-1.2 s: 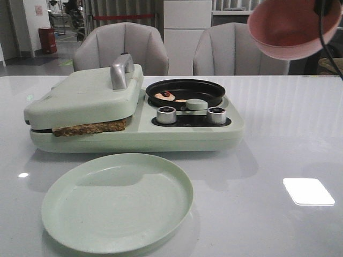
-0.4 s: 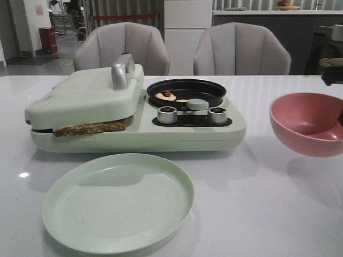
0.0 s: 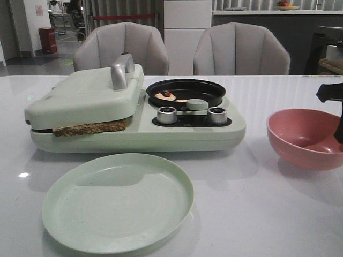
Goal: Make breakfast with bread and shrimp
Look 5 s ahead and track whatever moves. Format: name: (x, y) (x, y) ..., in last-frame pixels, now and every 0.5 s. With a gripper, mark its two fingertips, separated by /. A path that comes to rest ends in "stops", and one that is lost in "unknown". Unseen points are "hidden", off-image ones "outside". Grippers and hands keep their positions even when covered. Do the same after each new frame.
robot's right gripper: (341, 145)/outside (337, 111)/outside outside outside stops

